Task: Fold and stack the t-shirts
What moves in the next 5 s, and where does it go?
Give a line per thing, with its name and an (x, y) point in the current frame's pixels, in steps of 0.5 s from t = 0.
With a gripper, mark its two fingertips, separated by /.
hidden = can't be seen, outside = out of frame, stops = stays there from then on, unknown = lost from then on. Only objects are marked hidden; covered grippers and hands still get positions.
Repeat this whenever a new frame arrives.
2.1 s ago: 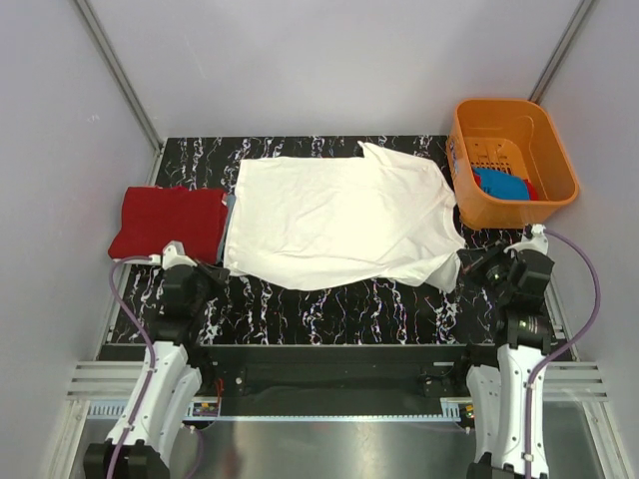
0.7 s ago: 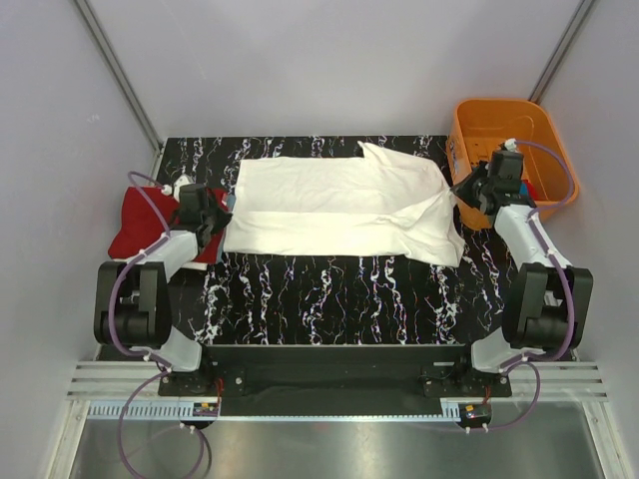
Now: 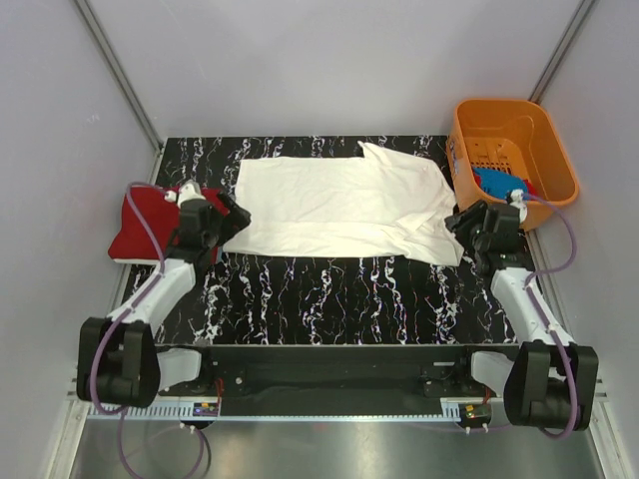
white t-shirt: (344, 205) (344, 205) (348, 207) (351, 210) (349, 207) (344, 206) (342, 227) (341, 226) (338, 219) (333, 207) (341, 124)
robot's left gripper: (223, 232)/(247, 214) (222, 265)/(242, 243) (227, 262)/(238, 248) (238, 261)/(246, 249) (235, 253)/(235, 253) (208, 220)/(208, 220) (209, 261)/(209, 261) (177, 200)/(177, 200) (137, 200)/(137, 200) (192, 153)/(192, 153) (194, 78)/(194, 78)
robot's right gripper: (447, 219)/(457, 230) (441, 252)/(449, 266) (462, 254)/(462, 254) (462, 256)/(462, 256) (467, 260)/(467, 260) (476, 223)/(476, 223) (472, 259)/(472, 259) (506, 192)/(506, 192) (531, 182)/(531, 182) (471, 126)/(471, 126) (490, 48)/(490, 48)

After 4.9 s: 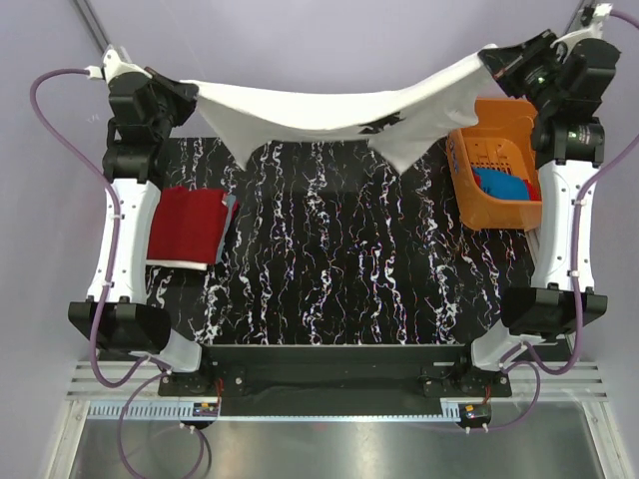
white t-shirt: (339, 112) (343, 162) (338, 215) (339, 244) stops
robot's left gripper: (193, 86)/(193, 86) (229, 187)/(229, 187) (225, 250)/(225, 250) (211, 287)/(215, 281) (201, 289)/(221, 269) (213, 245)/(238, 228) (223, 217)/(248, 202) (224, 209)/(250, 194) (225, 198)/(252, 184) (227, 189)/(254, 177) (225, 191)/(253, 180)
robot's right gripper: (483, 54)/(483, 54) (448, 181)/(448, 181) (454, 245)/(454, 245) (462, 277)/(465, 285) (457, 264)/(462, 271) (415, 224)/(426, 229) (411, 209)/(423, 213) (414, 220)/(422, 223) (423, 212)/(425, 213) (424, 208)/(431, 211) (421, 218)/(427, 220)

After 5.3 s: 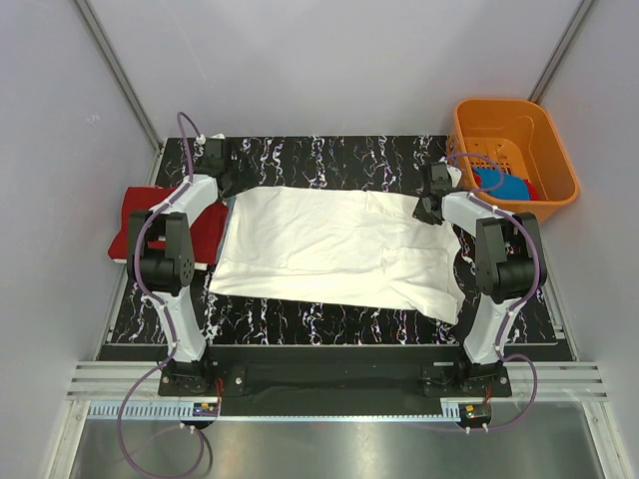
white t-shirt: (339, 249) (339, 249) (339, 249) (340, 246) (340, 244) (340, 247) (339, 254) (338, 260) (338, 263) stops
robot's left gripper: (225, 195)/(252, 184) (230, 194)/(251, 186) (234, 191)/(249, 185) (245, 185)/(245, 185) (247, 190)/(247, 190) (244, 181)/(244, 181) (238, 199)/(238, 199) (235, 201)/(235, 201) (232, 211)/(232, 211) (227, 226)/(228, 225) (212, 238)/(226, 229)
robot's right gripper: (423, 219)/(423, 219) (427, 203)/(427, 203) (431, 193)/(431, 193) (432, 190)/(432, 190) (444, 171)/(444, 171) (441, 189)/(441, 189) (441, 205)/(441, 205) (442, 226)/(442, 226) (442, 234)/(442, 234) (437, 254)/(437, 254) (434, 256)/(445, 264)

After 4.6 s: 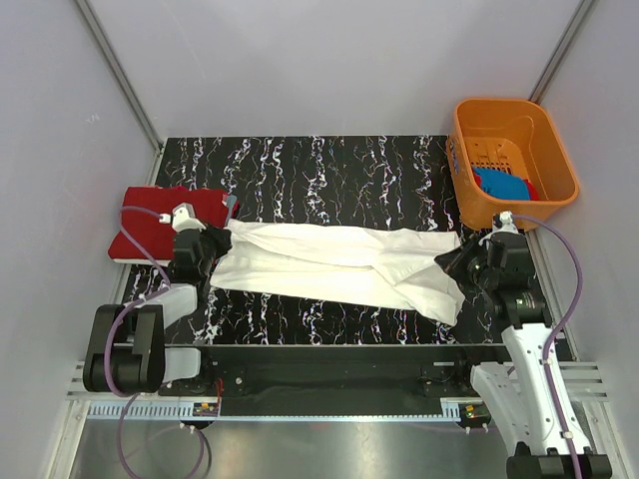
white t-shirt: (338, 265) (338, 265) (338, 265) (338, 262) (338, 246) (338, 229) (340, 219) (344, 219) (347, 230) (348, 249) (344, 255)
robot's left gripper: (226, 230)/(227, 229) (210, 237)/(226, 227) (210, 240)/(230, 220) (216, 248)/(236, 227) (222, 273)/(247, 255) (220, 283)/(246, 265) (222, 277)/(248, 259) (250, 258)/(255, 255) (279, 284)/(279, 284) (305, 335)/(306, 335) (292, 336)/(322, 327)
robot's right gripper: (437, 258)/(437, 258) (433, 256)/(444, 263) (427, 266)/(447, 285) (432, 274)/(450, 292) (435, 266)/(436, 267) (419, 213)/(419, 213) (413, 173)/(415, 174) (410, 169)/(412, 171) (407, 171)/(409, 172) (384, 168)/(385, 168) (372, 159)/(388, 165)

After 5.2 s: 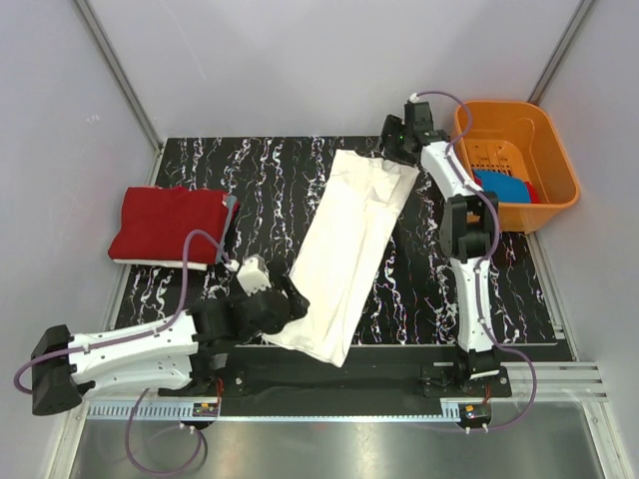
robot's left gripper: (279, 311)/(307, 301) (261, 287)/(289, 276) (265, 284)/(293, 276) (266, 282)/(293, 274) (267, 284)/(294, 276) (267, 287)/(294, 279) stops
robot's right gripper: (375, 149)/(396, 157) (385, 172)/(398, 180) (377, 194)/(392, 205) (376, 191)/(389, 201) (371, 191)/(382, 201) (373, 199)/(381, 208) (377, 204)/(381, 208) (378, 199)/(382, 203) (376, 202)/(381, 206) (381, 210)/(381, 210) (380, 212)/(387, 218)

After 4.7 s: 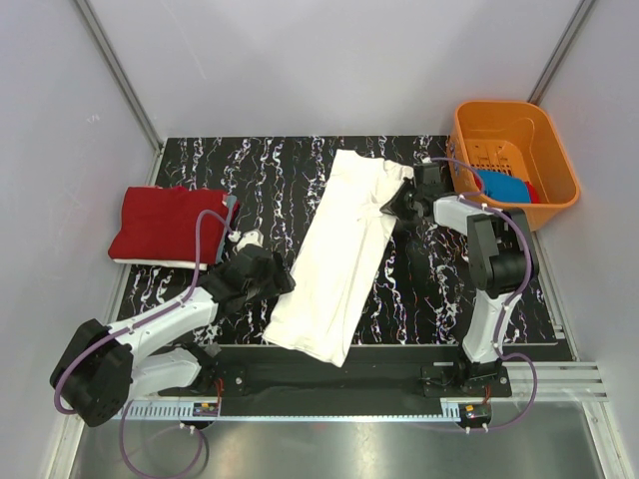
white t-shirt: (342, 255) (342, 255) (342, 255) (342, 255) (343, 256) (343, 256) (343, 256) (344, 256) (344, 256) (346, 250) (348, 243)
robot's right gripper: (382, 210)/(382, 210) (381, 213)/(389, 220) (379, 205)/(387, 211) (389, 210)/(389, 210) (389, 213)/(399, 221) (394, 185)/(403, 191) (400, 185)/(409, 191) (411, 190)/(411, 190) (409, 198)/(421, 208) (405, 195)/(408, 197) (392, 166)/(399, 171)

